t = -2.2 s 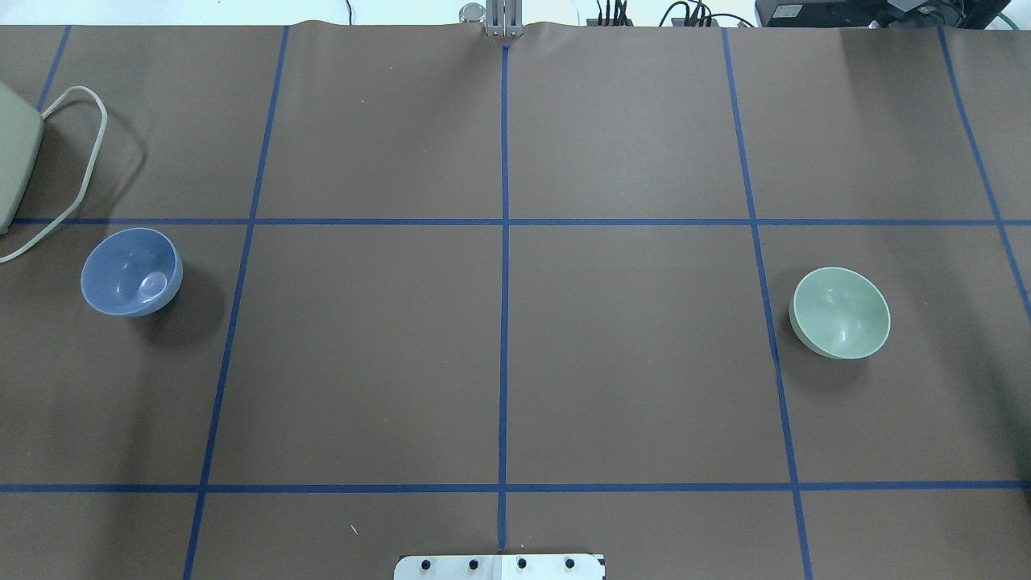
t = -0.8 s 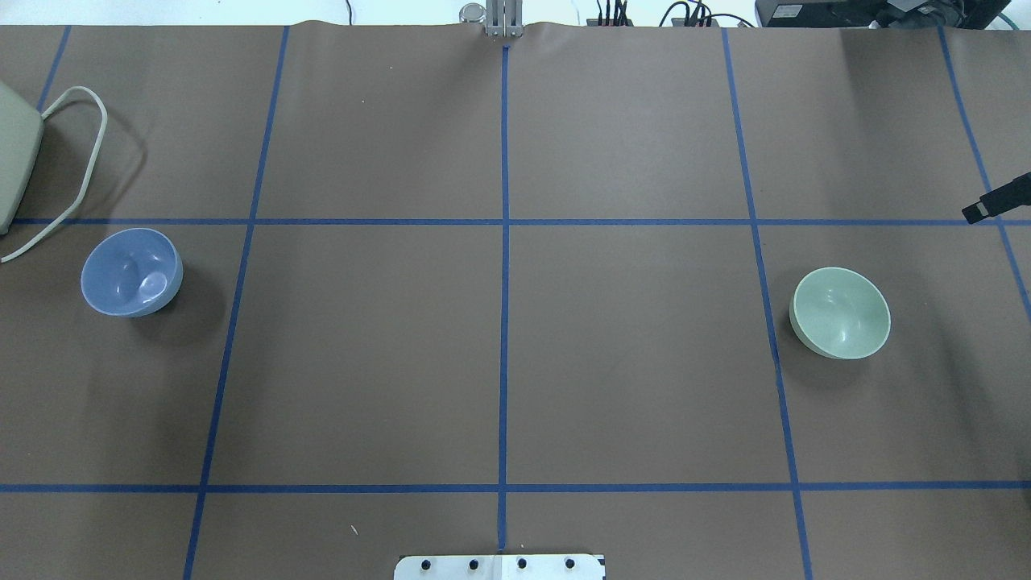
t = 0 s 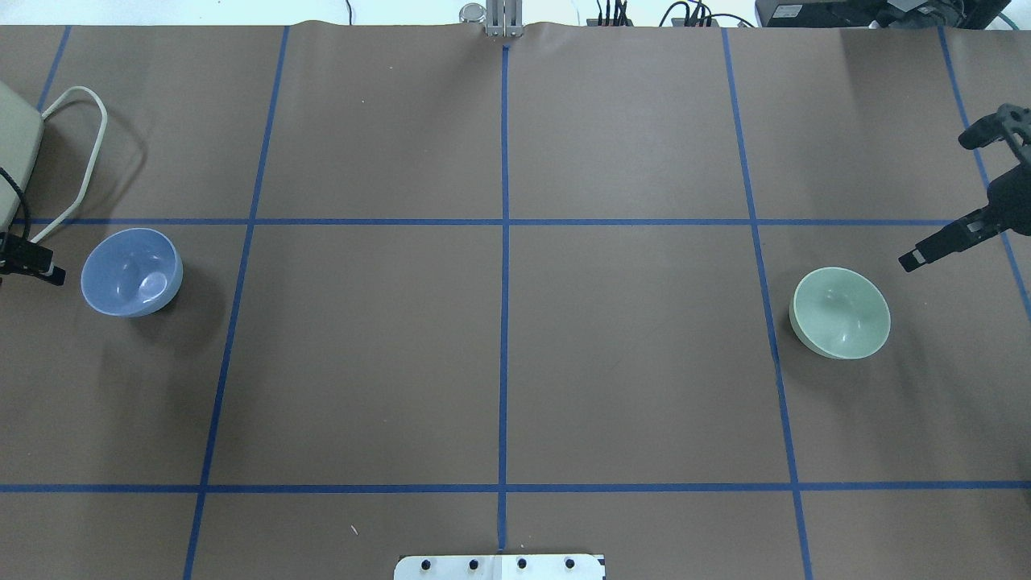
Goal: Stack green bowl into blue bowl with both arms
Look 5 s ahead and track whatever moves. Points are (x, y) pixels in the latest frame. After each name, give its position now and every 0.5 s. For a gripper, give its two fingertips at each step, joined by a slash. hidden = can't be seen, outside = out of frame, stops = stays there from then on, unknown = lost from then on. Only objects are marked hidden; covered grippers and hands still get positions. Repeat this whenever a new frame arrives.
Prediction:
blue bowl: (132, 272) (132, 272) (132, 272) (134, 272) (135, 272) (144, 271) (162, 255) (216, 236) (272, 250) (294, 268) (312, 289)
robot's left gripper: outside/(57, 279) (28, 272)/(84, 266) (45, 272)/(98, 266) (77, 275)/(112, 271) (94, 280)/(114, 277) (103, 279)/(108, 279) (120, 267)/(123, 266) (178, 252)/(180, 251) (235, 271)/(238, 270) (251, 282)/(254, 281) (270, 304)/(272, 304)
robot's right gripper: (908, 264)/(948, 245) (877, 295)/(916, 276) (875, 304)/(915, 284) (873, 306)/(913, 285) (873, 305)/(912, 285) (873, 305)/(912, 285) (875, 307)/(914, 286) (884, 301)/(924, 278) (880, 304)/(919, 283) (875, 309)/(911, 289) (867, 304)/(903, 284)

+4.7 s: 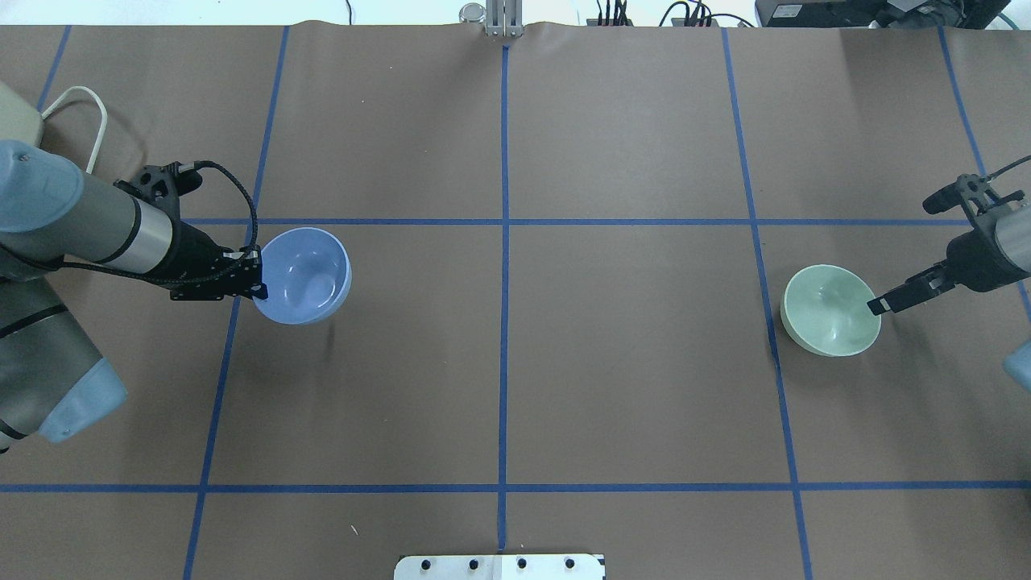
blue bowl: (301, 275) (325, 298) (363, 304) (407, 308) (458, 307) (482, 298) (499, 292) stops
robot's left gripper: (260, 292)/(263, 292) (281, 311)/(283, 311) (313, 313)/(316, 312) (365, 324)/(368, 323) (417, 322)/(419, 321) (452, 308)/(454, 307) (454, 307)/(458, 306) (440, 307)/(475, 294) (418, 286)/(469, 267) (407, 279)/(458, 260) (405, 276)/(456, 257)
robot's right gripper: (873, 308)/(908, 288) (863, 300)/(899, 281) (857, 296)/(892, 277) (855, 294)/(890, 276) (855, 295)/(889, 276) (855, 296)/(889, 277) (855, 296)/(889, 278) (854, 296)/(887, 279) (850, 302)/(874, 288) (852, 301)/(864, 294) (855, 297)/(857, 296)

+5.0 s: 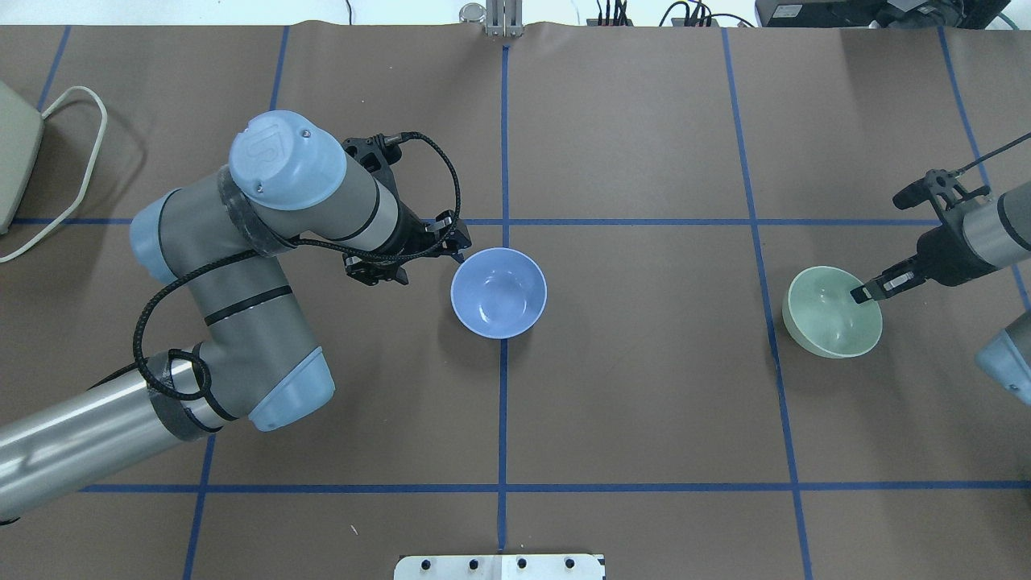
green bowl: (833, 313) (815, 295) (757, 249) (650, 223) (562, 247) (510, 267) (494, 284) stops
robot's left gripper: (405, 276)/(456, 257) (373, 272)/(425, 256) (314, 266)/(367, 254) (234, 265)/(288, 258) (163, 264)/(216, 264) (129, 274)/(181, 276) stops
robot's right gripper: (855, 297)/(857, 296) (839, 280)/(841, 279) (783, 234)/(786, 233) (685, 220)/(688, 219) (600, 239)/(603, 238) (552, 265)/(555, 265) (540, 282)/(543, 281) (537, 285)/(540, 284) (538, 279)/(541, 279) stops

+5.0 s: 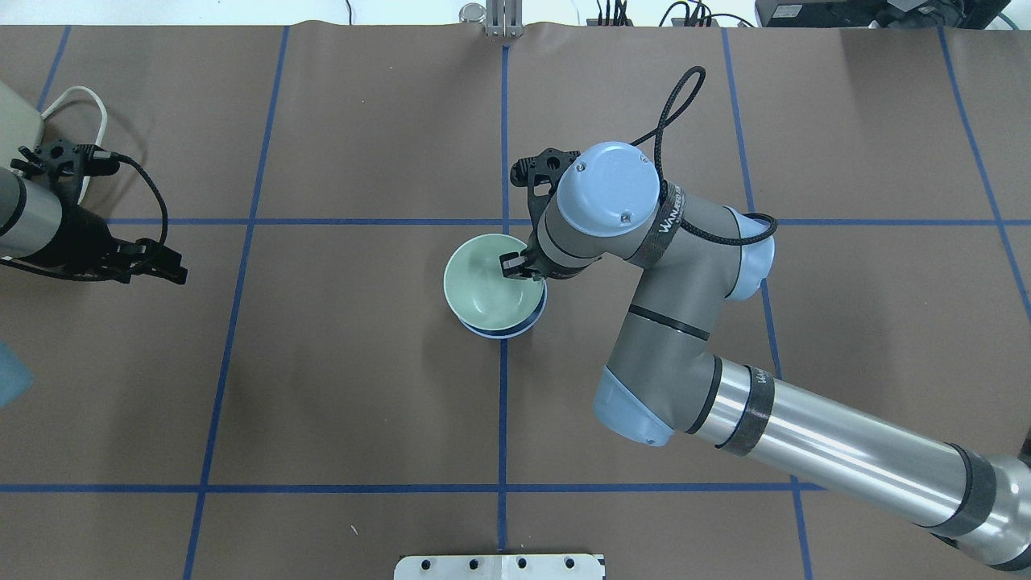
robot's right gripper: (537, 275)/(540, 274) (537, 274)/(540, 273) (539, 273)/(542, 273) (539, 273)/(542, 272) (539, 272)/(547, 270) (519, 273)/(572, 262) (515, 271)/(574, 260) (503, 246)/(563, 241) (516, 238)/(574, 237) (574, 212)/(632, 214) (651, 196)/(706, 204)

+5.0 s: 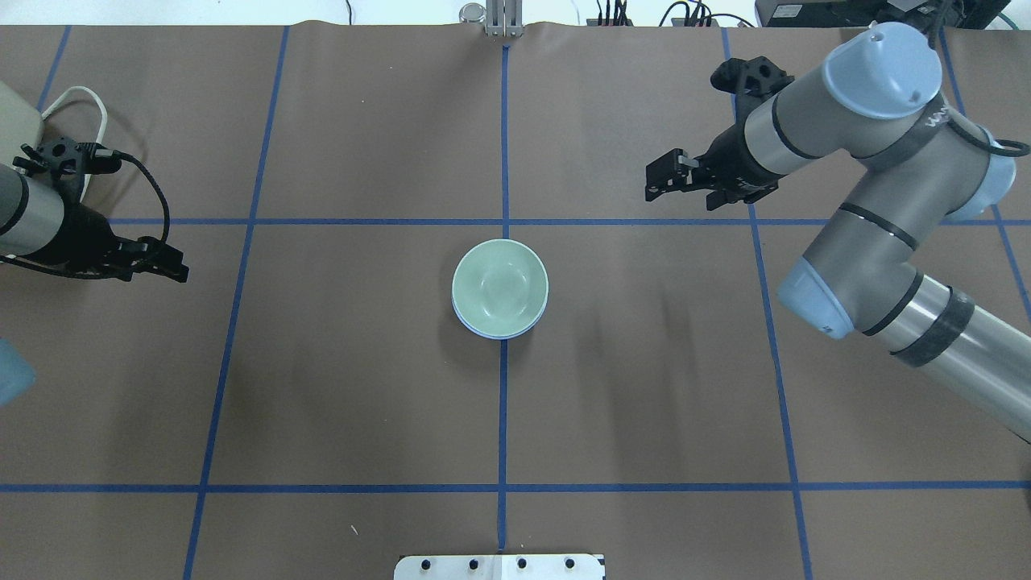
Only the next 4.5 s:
robot's left gripper: (130, 273)/(182, 275) (113, 270)/(167, 275) (47, 259)/(104, 268) outside/(19, 255) outside outside outside outside outside outside
robot's right gripper: (653, 196)/(708, 204) (745, 204)/(800, 205) (817, 184)/(870, 183) (895, 154)/(950, 156) (994, 139)/outside outside outside outside stops

